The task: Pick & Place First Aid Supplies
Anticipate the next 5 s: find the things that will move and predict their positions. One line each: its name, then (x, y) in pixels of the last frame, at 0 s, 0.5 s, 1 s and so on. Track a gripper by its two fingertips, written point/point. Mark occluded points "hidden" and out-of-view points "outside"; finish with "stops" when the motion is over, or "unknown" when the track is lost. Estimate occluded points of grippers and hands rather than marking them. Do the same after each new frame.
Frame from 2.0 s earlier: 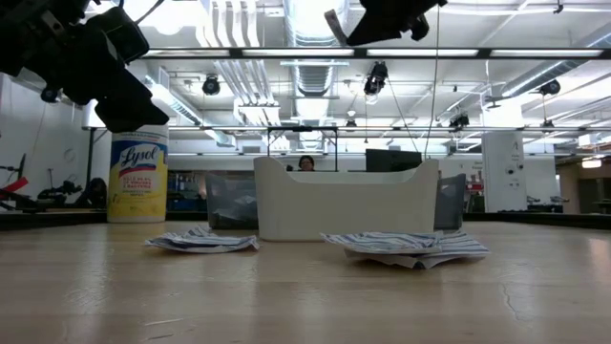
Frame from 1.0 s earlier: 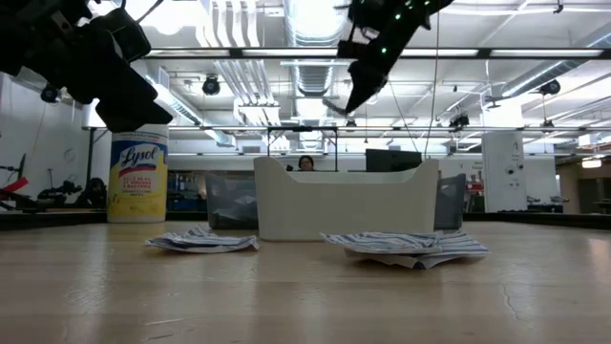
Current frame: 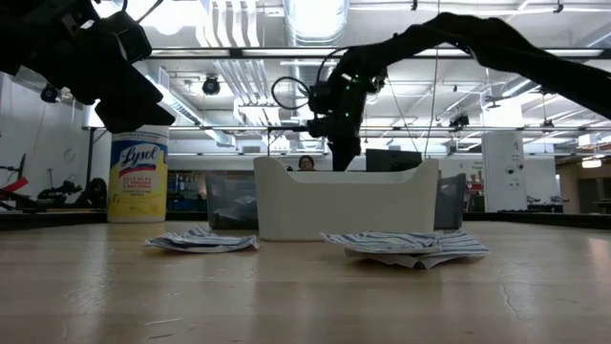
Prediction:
robot's left gripper: (172, 120)/(162, 100) (173, 120)/(163, 100) (173, 120)/(163, 100) (173, 120)/(163, 100) (172, 119)/(160, 100) (168, 117)/(152, 98) (157, 111)/(133, 90) stops
robot's right gripper: (334, 178)/(334, 178) (341, 196)/(341, 196) (342, 198)/(342, 198) (345, 179)/(347, 180) (355, 96)/(355, 96) (388, 31)/(388, 31) (456, 15)/(456, 15) outside outside outside outside

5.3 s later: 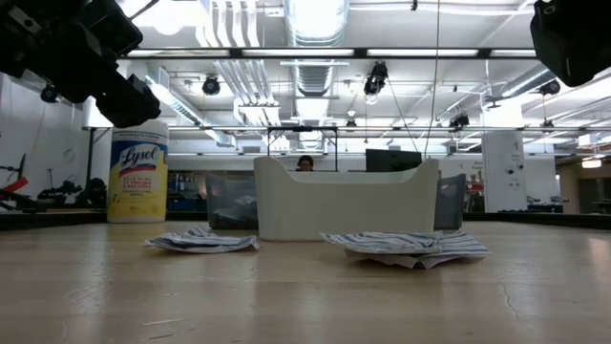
small flat bandage packet: hidden hidden hidden hidden (584, 108) (442, 56) (334, 50) (329, 100) (331, 134) (326, 147) hidden
robot's left gripper: (156, 112)/(132, 92) (156, 114)/(131, 93) (152, 123)/(128, 103) (152, 123)/(128, 103) (152, 123)/(128, 103) (153, 123)/(128, 103) (148, 102)/(119, 80) (146, 78)/(116, 56) (147, 81)/(117, 59) (145, 86)/(116, 65) (143, 95)/(113, 76)
robot's right gripper: outside outside outside outside outside (412, 15)/(412, 15) (343, 66)/(343, 66) (344, 102)/(344, 102) (352, 141)/(352, 141) (347, 166)/(347, 166) (353, 197)/(353, 197)

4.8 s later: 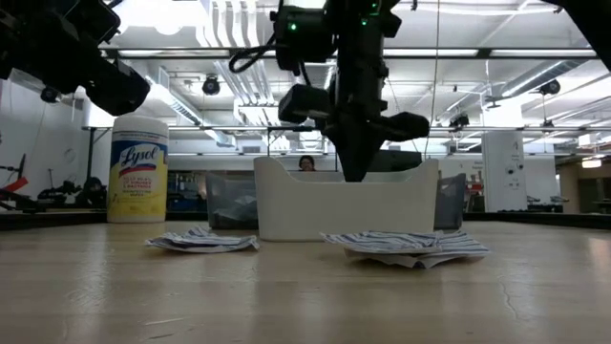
robot's left gripper: (143, 91)/(114, 72) (143, 95)/(112, 76) (142, 97)/(112, 78) (142, 97)/(112, 78) (140, 102)/(110, 84) (140, 102)/(110, 84) (139, 103)/(110, 83) (139, 87)/(106, 68) stops
robot's right gripper: (352, 187)/(352, 187) (353, 209)/(353, 209) (348, 211)/(351, 211) (347, 172)/(357, 175) (384, 59)/(388, 66) (461, 37)/(464, 45) (532, 94)/(536, 96) (558, 126)/(561, 127) (491, 177)/(501, 182) (460, 210)/(482, 218) (447, 236)/(469, 244)

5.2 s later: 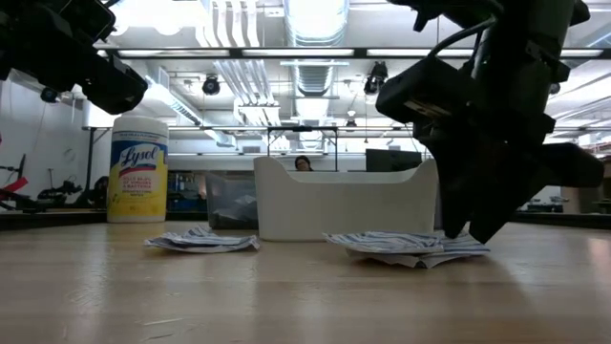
blue-striped gauze packet: (451, 246) (449, 243) (438, 239) (467, 213) (514, 158) (507, 112) (418, 82) (337, 57) (312, 47) (313, 71) (321, 100)
stack of gauze packets: (411, 254) (410, 254) (408, 253) (411, 254) (419, 253) stops
robot's right gripper: (448, 237)/(469, 244) (444, 241)/(459, 247) (450, 244)/(451, 244) (459, 188)/(460, 188) (520, 108)/(520, 108) (501, 85)/(501, 85) (421, 54)/(421, 54) (342, 39)/(342, 39) (313, 17)/(313, 17) (324, 56)/(324, 56) (332, 87)/(332, 87)

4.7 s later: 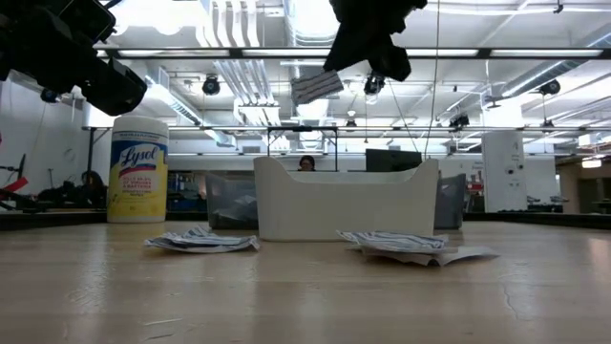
blue-striped gauze packet: (317, 87) (324, 109) (332, 136) (343, 169) (327, 181) (327, 193) hidden hidden hidden hidden hidden
robot's right gripper: (326, 69)/(326, 69) (334, 94)/(334, 94) (340, 116)/(340, 117) (352, 153)/(352, 153) (334, 164)/(334, 164) (331, 176)/(331, 177) (338, 183)/(338, 183) (343, 189)/(343, 189) (336, 173)/(345, 178) (379, 78)/(385, 86) outside

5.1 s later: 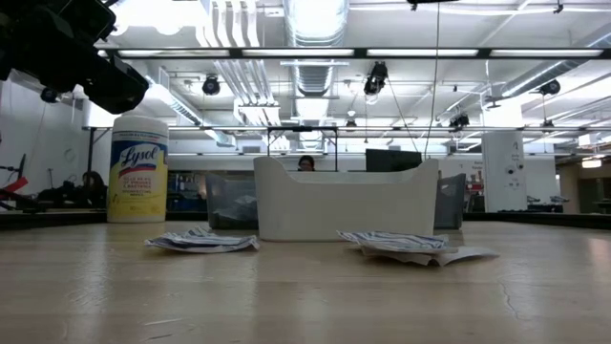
blue-striped gauze packet: (394, 240) (394, 240) (394, 240) (394, 240) (394, 240) (394, 240) (399, 240) (394, 239) (396, 235) (406, 236) (418, 193)
stack of gauze packets: (423, 253) (423, 253) (423, 253) (423, 253) (423, 253) (423, 253) (420, 253) (412, 253) (413, 253) (426, 254) (437, 256)
robot's right gripper: outside (454, 15)/(460, 32) (423, 91)/(443, 110) (416, 149)/(444, 169) (399, 177)/(428, 194) (406, 204)/(433, 216) (415, 229)/(439, 238) (404, 248)/(425, 256) (416, 252)/(427, 256) (440, 256)/(441, 257) (443, 193)/(443, 193)

